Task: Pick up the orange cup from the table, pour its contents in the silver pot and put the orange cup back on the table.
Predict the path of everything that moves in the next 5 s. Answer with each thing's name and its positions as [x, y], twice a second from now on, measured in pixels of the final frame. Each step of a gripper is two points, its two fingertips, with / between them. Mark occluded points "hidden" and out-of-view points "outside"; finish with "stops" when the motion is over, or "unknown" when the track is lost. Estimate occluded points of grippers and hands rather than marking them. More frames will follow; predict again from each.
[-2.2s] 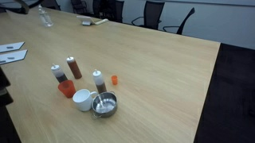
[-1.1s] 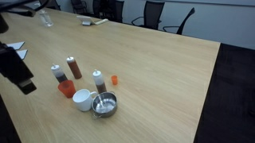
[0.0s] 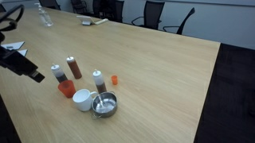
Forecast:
gripper: [42, 78]/[24, 73] [37, 86]/[19, 80] [38, 83]/[21, 78] [41, 83]/[25, 78] [48, 94]/[32, 90] [47, 94]/[32, 90] [51, 93]/[36, 89] [57, 90]/[43, 87] [68, 97]/[56, 94] [76, 97]/[64, 93] [76, 89]/[64, 85]

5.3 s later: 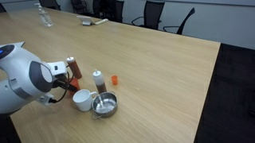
large orange plastic cup: [71, 87] [70, 85] [70, 85] [73, 82] [74, 81] stops
gripper: [75, 90]/[63, 86] [72, 89]/[59, 85] [72, 92]/[62, 89] [72, 90]/[68, 88] [70, 89]/[68, 88] [74, 90]/[64, 88] [79, 85]/[66, 82] [78, 83]/[65, 81] [78, 84]/[70, 82] [78, 84]/[70, 82] [73, 91]/[64, 89]

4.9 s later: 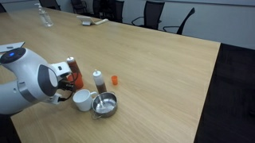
large orange plastic cup: [75, 81] [75, 81] [75, 81] [76, 81] [76, 80] [77, 80] [77, 79] [78, 79] [71, 83] [64, 88] [57, 94]
gripper: [74, 90]/[64, 89] [74, 87]/[65, 85] [78, 85]/[68, 84] [81, 84]/[67, 82] [80, 83]/[66, 81] [82, 82]/[68, 80] [83, 82]/[70, 80] [83, 82]/[73, 80] [84, 81]/[74, 80] [76, 88]/[65, 87] [62, 96]/[49, 96]

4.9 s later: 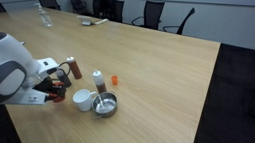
large orange plastic cup: [57, 93] [59, 103] [71, 104] [78, 108] [75, 114] [85, 111] [92, 108] [94, 108] [96, 106] [100, 104] [104, 102]
gripper: [63, 95]/[50, 95] [63, 108]/[50, 106] [75, 109]/[64, 104] [81, 115]/[71, 109] [79, 122]/[66, 115] [94, 116]/[76, 113] [103, 109]/[86, 108] [104, 112]/[87, 113] [105, 109]/[89, 112] [111, 103]/[95, 107] [113, 102]/[98, 107]

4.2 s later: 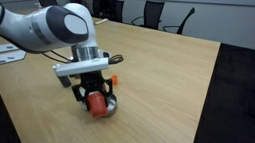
large orange plastic cup: [98, 105] [101, 103] [105, 100] [106, 95] [109, 93] [110, 92] [111, 92] [111, 91] [112, 94] [115, 96] [109, 103]
gripper: [107, 106]/[91, 109] [112, 104]/[96, 108] [114, 99]/[99, 105] [114, 93]/[100, 100] [118, 90]/[104, 98] [118, 88]/[105, 96] [119, 87]/[106, 96] [119, 86]/[107, 95] [119, 90]/[107, 100] [122, 91]/[110, 101] [120, 97]/[106, 105]

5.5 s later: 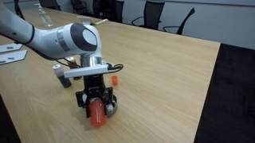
large orange plastic cup: [98, 113] [88, 110] [80, 113] [79, 117] [78, 117] [77, 118] [76, 119] stops
gripper: [106, 114]/[90, 116] [95, 114]/[81, 111] [84, 119]/[72, 112] [80, 128]/[70, 118] [80, 127]/[72, 117] [76, 127]/[69, 117] [78, 131]/[69, 117] [78, 131]/[68, 117] [78, 131]/[68, 117] [77, 125]/[67, 111] [78, 126]/[66, 113]

